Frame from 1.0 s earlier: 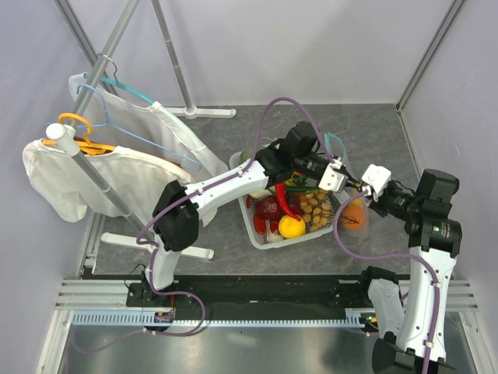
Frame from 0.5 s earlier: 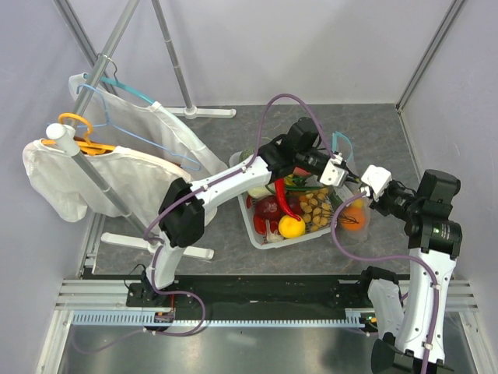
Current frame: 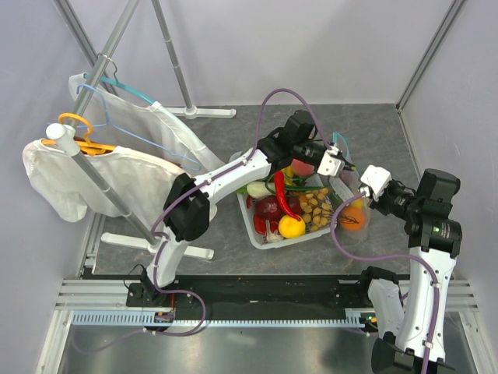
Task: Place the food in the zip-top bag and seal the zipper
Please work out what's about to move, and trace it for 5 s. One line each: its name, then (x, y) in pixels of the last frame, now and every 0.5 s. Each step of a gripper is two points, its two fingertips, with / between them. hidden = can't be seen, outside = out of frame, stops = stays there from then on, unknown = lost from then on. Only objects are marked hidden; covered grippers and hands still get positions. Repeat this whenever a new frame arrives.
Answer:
clear zip-top bag with food: (348, 192) (347, 191) (345, 186) (344, 186) (346, 192) (346, 192) (347, 194) (345, 189) (345, 181) (346, 181) (354, 174)
robot's left gripper: (352, 167)/(352, 167) (344, 151)/(344, 151) (333, 134)/(333, 134) (329, 128)/(329, 128) (313, 119)/(312, 133) (340, 139)/(335, 157) (340, 152)/(338, 156) (343, 150)/(343, 150) (347, 147)/(347, 147) (348, 150)/(348, 150) (351, 156)/(351, 156)
robot's right gripper: (361, 187)/(361, 187) (361, 187)/(361, 187) (361, 189)/(361, 189) (361, 189)/(361, 189) (360, 189)/(360, 189) (361, 189)/(361, 189) (361, 191)/(361, 191) (360, 192)/(373, 178) (355, 176)/(377, 160) (355, 168)/(369, 161) (353, 167)/(356, 166)

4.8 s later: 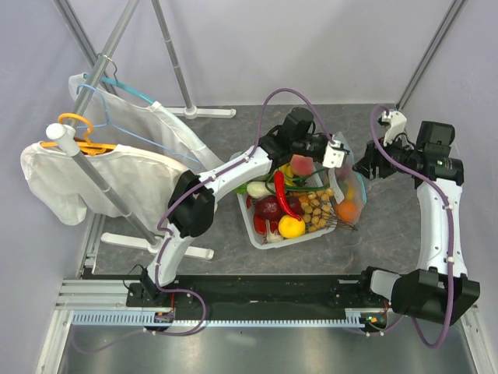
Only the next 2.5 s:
clear zip-top bag with food: (347, 182) (361, 167) (376, 152) (371, 143) (365, 159) (371, 186)
robot's left gripper: (349, 154)/(349, 154) (353, 150)/(351, 161) (346, 115)/(346, 146) (322, 90)/(329, 123) (292, 109)/(302, 138) (250, 113)/(267, 132)
robot's right gripper: (353, 167)/(365, 161) (359, 166)/(359, 166) (392, 132)/(392, 132) (388, 108)/(388, 108) (386, 179)/(391, 189) (389, 164)/(412, 180)

